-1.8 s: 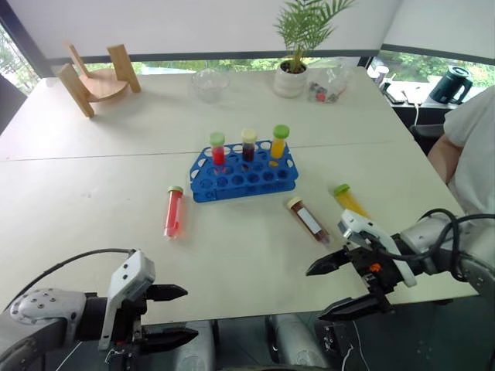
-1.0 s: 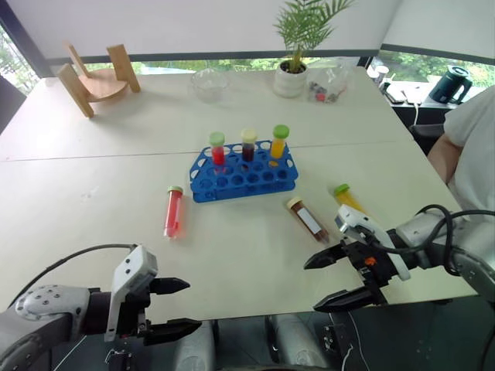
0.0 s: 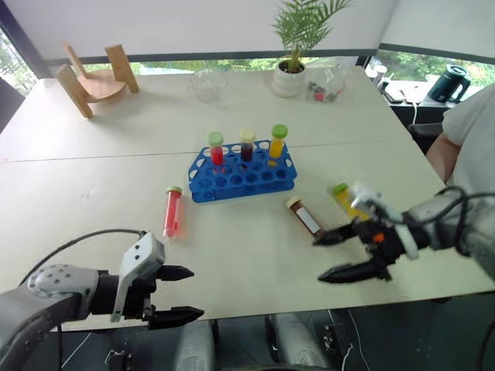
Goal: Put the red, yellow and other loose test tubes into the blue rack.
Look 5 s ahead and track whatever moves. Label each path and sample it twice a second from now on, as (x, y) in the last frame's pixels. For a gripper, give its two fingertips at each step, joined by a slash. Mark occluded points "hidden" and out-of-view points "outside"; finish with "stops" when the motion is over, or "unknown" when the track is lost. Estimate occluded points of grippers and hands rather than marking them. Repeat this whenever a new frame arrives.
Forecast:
yellow test tube with green cap: (353, 206) (355, 207) (356, 206) (341, 190) (297, 141) (282, 140) (276, 146) (278, 151) (280, 154) (279, 161) (278, 167)
brown test tube with cream cap: (308, 221) (309, 221) (308, 221) (301, 219) (297, 218) (300, 219) stops
red test tube with green cap: (172, 213) (171, 214) (170, 214) (164, 215) (160, 217) (163, 215) stops
left gripper: (194, 274)/(205, 312) (183, 216)/(188, 259) (183, 199)/(189, 242) (180, 204)/(187, 244) (167, 203)/(175, 239) (161, 204)/(169, 238) (157, 205)/(167, 239) stops
right gripper: (312, 243)/(317, 278) (332, 203)/(329, 218) (348, 189)/(340, 200) (338, 178)/(329, 188) (299, 128)/(286, 134) (290, 126)/(273, 130) (285, 132)/(267, 135) (287, 138)/(269, 141) (290, 139)/(271, 144) (293, 138)/(267, 151) (299, 128)/(269, 151)

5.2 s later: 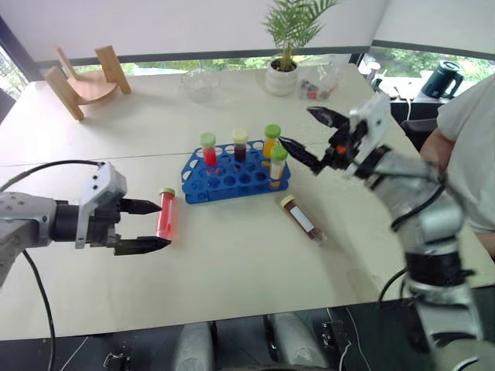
brown test tube with cream cap: (303, 220) (302, 220) (311, 219) (303, 212) (275, 183) (247, 154) (246, 157) (245, 161) (244, 164) (248, 171) (246, 171)
left gripper: (162, 209)/(171, 242) (171, 220)/(177, 260) (191, 222)/(201, 261) (184, 220)/(196, 256) (167, 206)/(179, 240) (150, 192)/(162, 223) (150, 196)/(163, 226) (150, 196)/(163, 226) (149, 196)/(163, 226) (144, 195)/(159, 225) (124, 191)/(140, 220)
right gripper: (307, 109)/(278, 138) (303, 200)/(292, 223) (306, 205)/(295, 217) (300, 200)/(291, 213) (278, 171)/(264, 179) (257, 142)/(237, 146) (255, 146)/(235, 149) (255, 150)/(235, 154) (254, 154)/(234, 158) (256, 130)/(223, 155) (248, 107)/(230, 149)

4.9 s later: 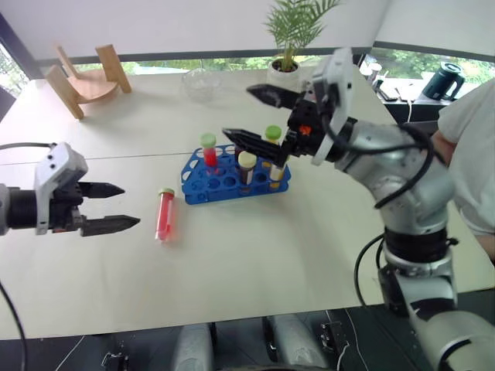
yellow test tube with green cap: (278, 167) (280, 167) (284, 168) (284, 168) (284, 168) (283, 168) (288, 168) stops
brown test tube with cream cap: (246, 172) (247, 171) (251, 171) (252, 171) (251, 171) (251, 171) (255, 170) stops
red test tube with green cap: (164, 215) (166, 214) (169, 212) (167, 212) (159, 212) (148, 212) (163, 179) (185, 141) (206, 150) (227, 159) (225, 161)
left gripper: (125, 191)/(140, 220) (120, 190)/(141, 217) (141, 185)/(149, 195) (162, 190)/(161, 195) (165, 196)/(155, 196) (161, 201)/(145, 197) (170, 161)/(172, 164) (174, 118)/(192, 123) (197, 130)/(215, 136) (220, 141)/(238, 149) (218, 143)/(236, 151)
right gripper: (247, 90)/(222, 131) (253, 178)/(260, 221) (258, 184)/(268, 228) (260, 183)/(271, 226) (257, 182)/(264, 224) (254, 181)/(259, 221) (270, 175)/(271, 210) (283, 158)/(276, 188) (285, 158)/(276, 185) stops

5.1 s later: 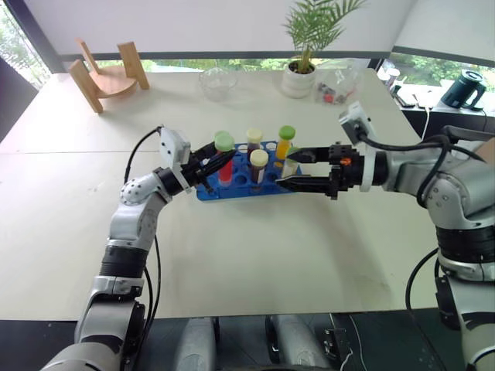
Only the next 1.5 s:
red test tube with green cap: (225, 162) (225, 166) (221, 170) (220, 172)
left gripper: (217, 143)/(236, 151) (219, 151)/(236, 158) (187, 217)/(204, 237) (166, 257)/(183, 286)
right gripper: (287, 157)/(275, 182) (285, 158)/(273, 182) (303, 204)/(299, 232) (312, 233)/(313, 263)

